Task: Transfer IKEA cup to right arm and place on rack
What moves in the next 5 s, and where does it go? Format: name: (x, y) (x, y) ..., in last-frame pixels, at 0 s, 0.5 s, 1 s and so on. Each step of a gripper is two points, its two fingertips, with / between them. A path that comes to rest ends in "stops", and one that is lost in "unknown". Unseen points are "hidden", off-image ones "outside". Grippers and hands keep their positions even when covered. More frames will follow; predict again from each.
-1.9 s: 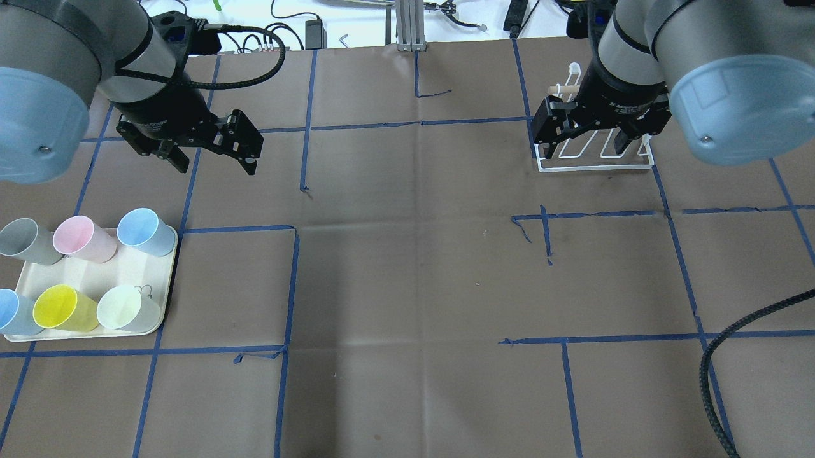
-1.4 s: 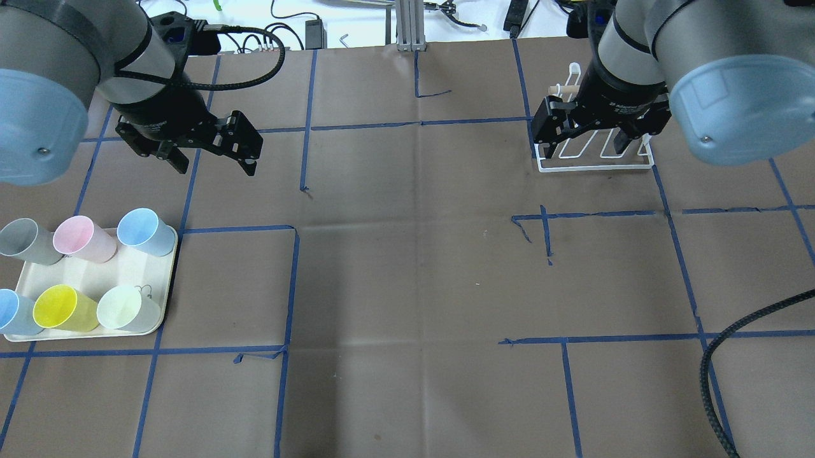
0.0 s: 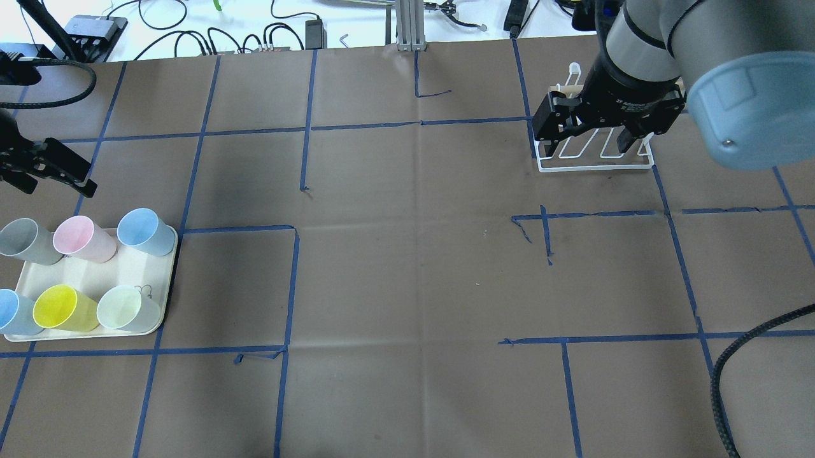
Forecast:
light blue cup: (146, 233) (146, 233) (146, 233) (146, 233) (146, 233) (140, 230) (131, 227) (99, 183) (128, 153) (229, 114) (305, 74)
robot's left gripper: (36, 188)/(92, 191) (70, 207)/(120, 209) (113, 221)/(159, 223) (134, 226)/(178, 229) (137, 231)/(179, 234) (144, 231)/(169, 232) (146, 223)/(147, 223) (112, 174)/(113, 174) (154, 142)/(155, 142) (239, 104)/(241, 104) (315, 62)/(316, 62)
robot's right gripper: (550, 152)/(616, 149) (549, 154)/(615, 151) (547, 156)/(612, 154) (543, 153)/(607, 151) (529, 135)/(590, 134) (515, 112)/(573, 115) (480, 88)/(531, 109) (453, 96)/(485, 137) (453, 85)/(477, 132) (463, 82)/(475, 136) (467, 93)/(478, 145)

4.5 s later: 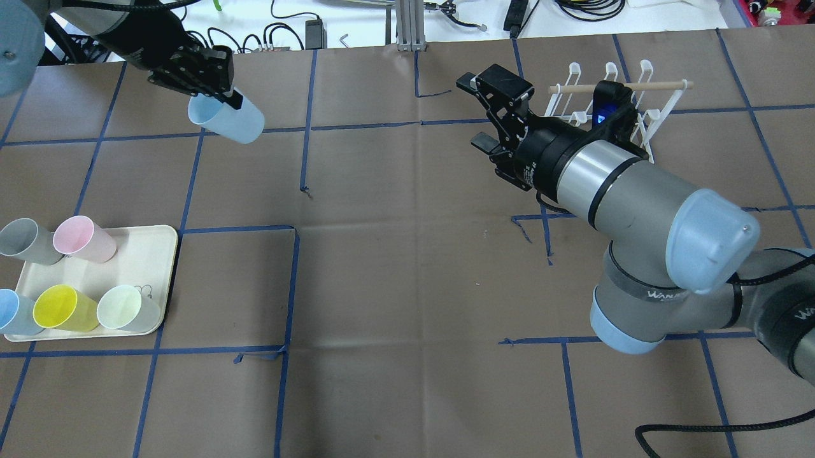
light blue cup: (227, 116) (304, 73) (338, 94) (364, 121) (378, 137) (387, 144) stops
robot's left gripper: (237, 105)/(238, 105) (313, 63)/(314, 63) (350, 94)/(351, 94) (368, 139)/(369, 140) (381, 158)/(382, 159) (389, 163)/(390, 164) stops
robot's right gripper: (463, 81)/(475, 135) (467, 93)/(478, 145) (471, 93)/(469, 152) (452, 105)/(450, 165) (447, 110)/(446, 168) (429, 126)/(432, 183) (423, 122)/(427, 179) (406, 117)/(412, 174) (399, 117)/(406, 174) (396, 121)/(402, 166) (395, 123)/(401, 163)

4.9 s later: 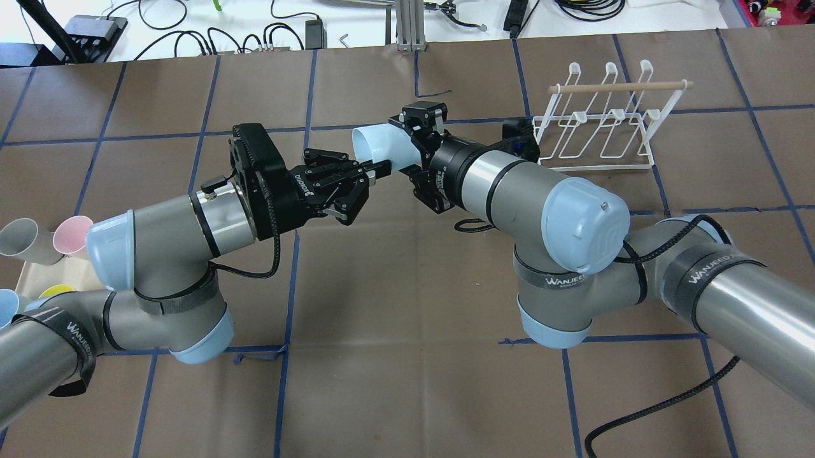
light blue cup: (388, 146) (386, 144) (390, 134) (443, 93) (500, 58) (533, 44) (566, 30) (585, 39) (587, 47) (585, 53) (576, 72)
robot's left gripper: (390, 163)/(392, 165) (375, 149)/(395, 169) (335, 132)/(370, 160) (277, 116)/(317, 128) (223, 114)/(271, 109) (195, 158)/(254, 150) (171, 177)/(237, 171) (175, 175)/(240, 170) (164, 191)/(228, 190) (88, 250)/(149, 252) (42, 280)/(99, 283)
robot's right gripper: (395, 122)/(401, 163) (394, 123)/(400, 163) (396, 110)/(401, 150) (450, 66)/(457, 104) (512, 22)/(531, 52) (561, 3)/(592, 19) outside (582, 17)/(618, 20) (580, 31)/(615, 34) (576, 36)/(611, 39) (566, 39)/(613, 43)

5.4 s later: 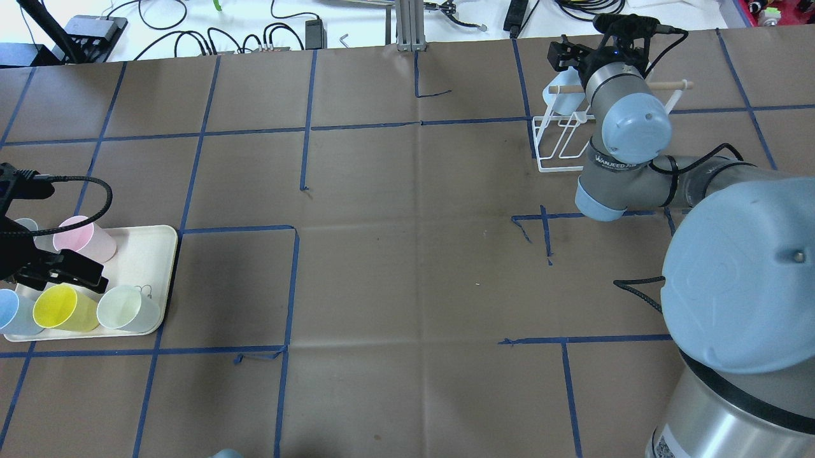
pale greenish-white cup: (129, 309) (129, 309) (129, 309) (129, 309) (125, 308) (107, 285) (98, 220) (166, 132) (252, 94) (307, 60) (346, 73)
robot's left gripper: (47, 284)/(103, 286) (90, 300)/(141, 302) (116, 311)/(163, 313) (119, 313)/(164, 315) (132, 313)/(152, 314) (122, 292)/(123, 292) (104, 209)/(106, 209) (179, 130)/(181, 130) (271, 86)/(272, 86) (329, 50)/(330, 50) (354, 86)/(355, 86)
robot's right gripper: (565, 39)/(614, 43) (565, 18)/(615, 22) outside outside outside/(525, 23) (476, 9)/(494, 62) (475, 13)/(485, 70) (465, 23)/(469, 82) (465, 37)/(468, 96) (469, 37)/(465, 98) (464, 42)/(461, 104)

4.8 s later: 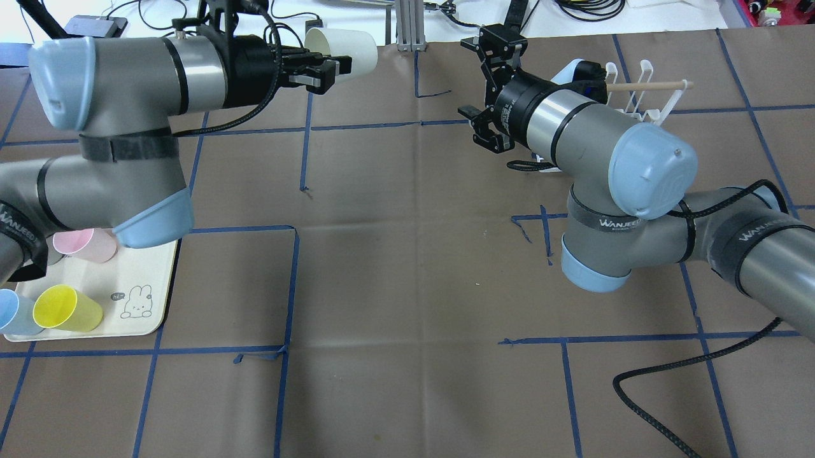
pale greenish-white cup: (341, 52) (353, 94) (369, 108) (373, 109) (373, 109) (373, 109) (372, 110) (371, 110) (369, 109) (369, 106) (397, 85)
robot's left gripper: (349, 62)/(350, 63) (358, 110)/(359, 111) (374, 127)/(375, 128) (376, 128)/(377, 129) (376, 128)/(377, 129) (376, 128)/(377, 129) (375, 128)/(376, 128) (375, 126)/(376, 127) (372, 122)/(376, 126) (358, 112)/(377, 130) (297, 94)/(327, 115)
robot's right gripper: (467, 44)/(463, 105) (452, 44)/(451, 105) (424, 63)/(427, 123) (407, 80)/(410, 140) (394, 78)/(399, 138) (390, 77)/(395, 137) (378, 77)/(385, 135) (374, 83)/(380, 130) (372, 85)/(378, 127) (372, 81)/(377, 124) (392, 63)/(396, 105)

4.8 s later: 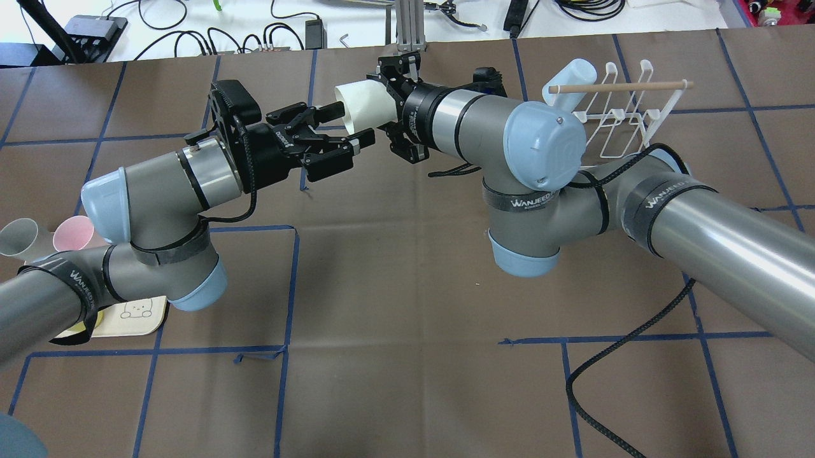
pale greenish-white cup: (369, 104) (430, 63) (495, 45) (562, 33) (632, 29) (649, 27) (654, 32) (649, 49) (641, 75) (635, 84) (634, 83)
robot's left gripper: (334, 104)/(364, 129) (264, 89)/(294, 99) (222, 72)/(259, 58) (209, 106)/(261, 93) (191, 147)/(251, 141) (186, 144)/(247, 141) stops
robot's right gripper: (377, 75)/(382, 118) (430, 37)/(434, 78) (510, 6)/(522, 43) outside/(607, 22) outside/(659, 9) outside (642, 9)/(678, 11) (635, 33)/(669, 35) (631, 41)/(677, 45) (635, 22)/(684, 26) (633, 15)/(683, 19)

